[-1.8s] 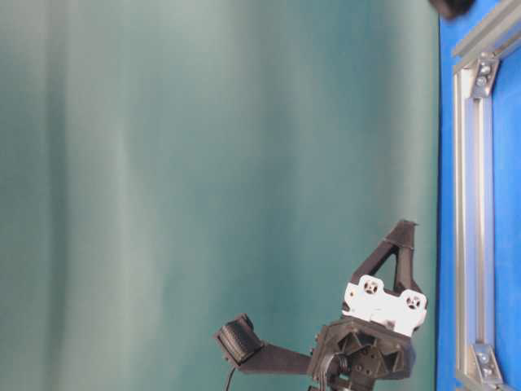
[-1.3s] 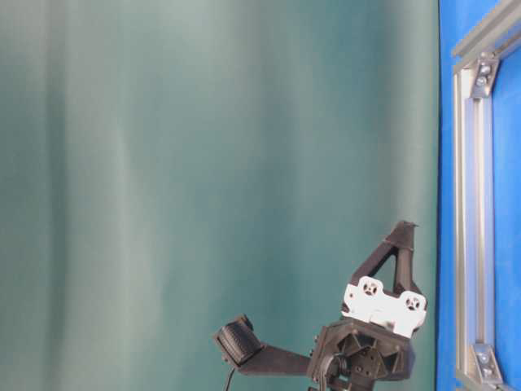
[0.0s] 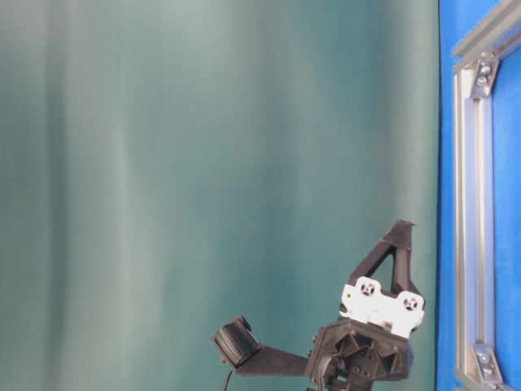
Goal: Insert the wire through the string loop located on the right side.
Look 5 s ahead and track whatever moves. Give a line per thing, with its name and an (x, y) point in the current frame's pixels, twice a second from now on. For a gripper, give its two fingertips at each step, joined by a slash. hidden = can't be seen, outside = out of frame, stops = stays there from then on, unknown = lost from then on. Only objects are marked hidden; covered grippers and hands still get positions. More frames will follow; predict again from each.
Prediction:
left gripper: (405, 221)/(409, 222) (404, 221)/(408, 222) (403, 221)/(408, 222) (403, 220)/(408, 222) (403, 220)/(408, 222) (404, 219)/(409, 220) (411, 212)/(416, 214) (470, 206)/(477, 208) (501, 189)/(509, 191) (505, 91)/(512, 94) outside

